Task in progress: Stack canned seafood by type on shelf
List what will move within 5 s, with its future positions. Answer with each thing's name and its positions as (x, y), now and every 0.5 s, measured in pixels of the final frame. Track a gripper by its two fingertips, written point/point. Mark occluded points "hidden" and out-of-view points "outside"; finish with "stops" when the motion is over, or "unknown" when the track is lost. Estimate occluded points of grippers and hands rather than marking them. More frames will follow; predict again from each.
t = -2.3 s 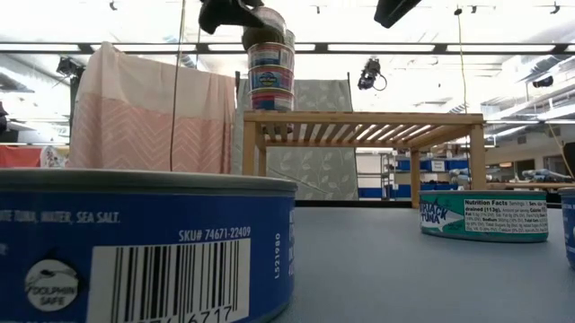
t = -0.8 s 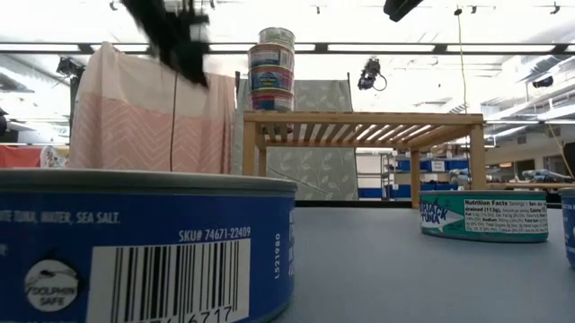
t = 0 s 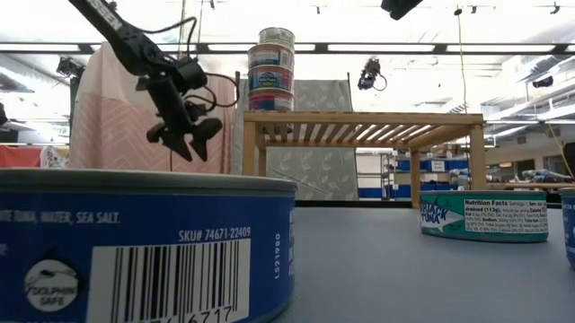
robot's left gripper: (193, 160)/(207, 160) (206, 174)/(207, 174) (200, 191)/(201, 191) (165, 192)/(165, 192) (123, 191)/(124, 191) (267, 179)/(267, 179) outside outside (200, 36)/(193, 8) (217, 69)/(216, 45) (214, 81)/(215, 52)
robot's right gripper: (388, 12)/(396, 20) (388, 12)/(397, 20) (383, 9)/(393, 18) (381, 7)/(390, 16) outside outside outside (299, 79)/(304, 90) (293, 135)/(294, 136) (301, 146)/(301, 146) (293, 166)/(293, 166)

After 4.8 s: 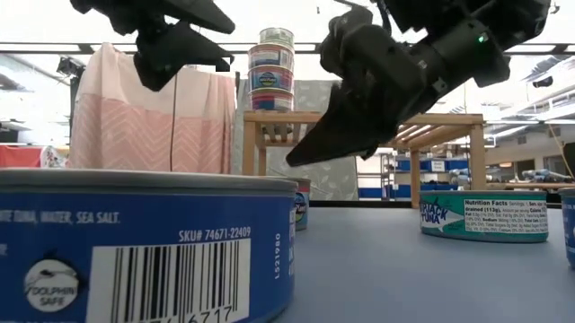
pink and blue Wild Planet can: (267, 204) (271, 199) (274, 196) (274, 196) (274, 195) (277, 193) (284, 188) (290, 184) (284, 113) (274, 26) (268, 4)
blue white-tuna can: (137, 251) (137, 251) (137, 251) (137, 251) (137, 251) (140, 251) (148, 251) (156, 251) (156, 251) (154, 251) (138, 251)
robot's left gripper: (231, 61)/(232, 32) (169, 146)/(175, 116) (197, 145)/(208, 110) (214, 186)/(235, 133) (201, 222)/(236, 159) (216, 233)/(260, 179) (249, 239)/(293, 188) (265, 208)/(293, 171) (263, 111)/(279, 75) (263, 20)/outside (257, 4)/outside
robot's right gripper: (290, 161)/(290, 161) (303, 181)/(303, 181) (311, 189)/(311, 189) (312, 191)/(312, 191) (314, 194)/(314, 194) (315, 194)/(315, 194) (316, 194)/(316, 194) (316, 186)/(316, 186) (352, 134)/(352, 134) (447, 229)/(447, 229) (431, 231)/(431, 231)

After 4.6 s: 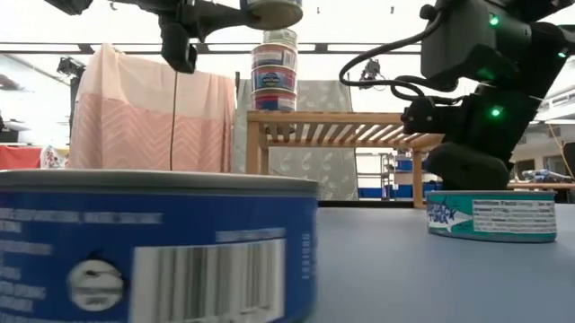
pink and blue Wild Planet can: (272, 8) (267, 4) (262, 3) (253, 4) (257, 18) (262, 28) (266, 30) stops
blue white-tuna can: (154, 251) (134, 251) (122, 251) stops
robot's left gripper: (261, 14)/outside (258, 4)/outside (259, 8)/outside (250, 11)/outside (248, 29)/(253, 9) (253, 41)/(258, 22) (257, 35)/(261, 13) (257, 36)/(261, 11) (255, 41)/(260, 16) (255, 40)/(260, 14) (256, 37)/(261, 11)
robot's right gripper: (446, 233)/(446, 233) (430, 231)/(430, 231) (380, 158)/(380, 158) (363, 124)/(363, 124) (348, 106)/(348, 106) (323, 70)/(323, 70) (296, 31)/(296, 31) (279, 9)/(284, 10) (265, 1)/(270, 1) (267, 16)/(272, 16) (267, 16)/(272, 15)

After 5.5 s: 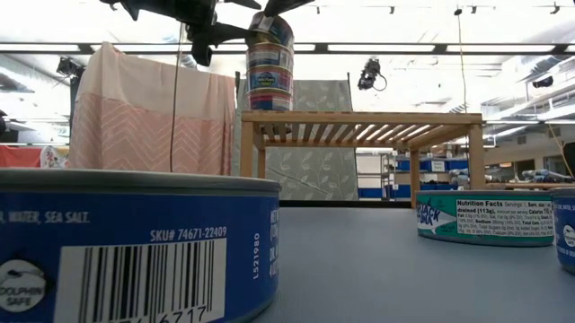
robot's left gripper: (257, 34)/(261, 8) (257, 23)/outside (258, 25)/outside outside outside outside outside outside outside outside (176, 40)/outside
robot's right gripper: (267, 16)/(272, 15) (267, 16)/(272, 15) (266, 14)/(271, 13) outside outside outside (571, 133)/(561, 142) outside outside outside outside

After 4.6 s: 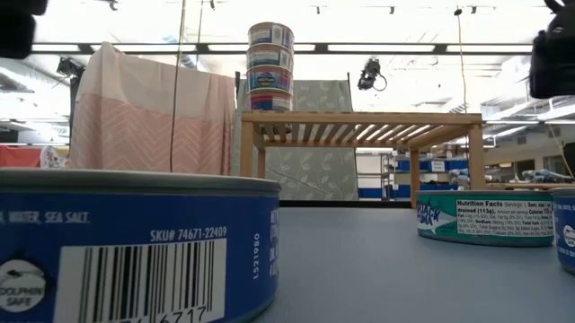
blue white-tuna can: (122, 251) (122, 251) (122, 251) (122, 251) (122, 251) (122, 251) (122, 251) (122, 251) (157, 239) (200, 223) (226, 214)
teal skipjack tuna can: (485, 218) (476, 218) (465, 217) (465, 217) (465, 217) (495, 214) (513, 214) stops
robot's left gripper: outside (184, 45)/outside (182, 52)/outside (182, 49)/outside (175, 4)/outside (173, 3)/outside outside outside outside (157, 9)/outside (157, 38)/(160, 10)
robot's right gripper: outside outside (522, 178)/(520, 185) (418, 179)/(421, 181) (424, 145)/(424, 146) (458, 214)/(458, 214) (402, 94)/(402, 94) (242, 148)/(242, 148) (205, 228)/(205, 228) (248, 161)/(249, 161) (272, 71)/(273, 71)

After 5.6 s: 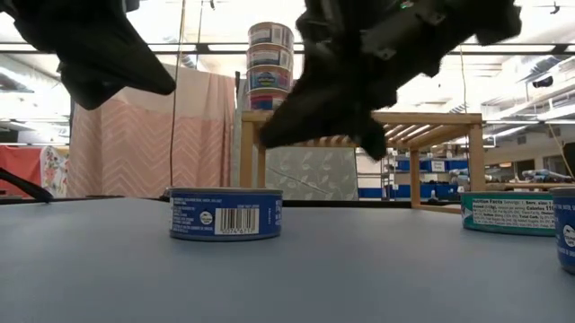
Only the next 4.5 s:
blue white-tuna can: (226, 214) (226, 214) (239, 214) (252, 191) (265, 178) (278, 181) stops
robot's left gripper: (171, 87)/(171, 85) (167, 81)/(167, 79) (154, 106)/(155, 102) (138, 162)/(150, 125) (196, 188)/(219, 153) (246, 160)/(272, 123) (258, 159)/(281, 127) (279, 133)/(298, 114) (270, 171)/(288, 157) (263, 181)/(277, 173)
robot's right gripper: (267, 141)/(267, 141) (256, 161)/(256, 161) (284, 191)/(284, 191) (308, 217)/(308, 217) (299, 208)/(299, 208) (296, 207)/(296, 207) (290, 203)/(290, 203) (290, 202)/(290, 202) (291, 203)/(291, 203) (323, 213)/(323, 213)

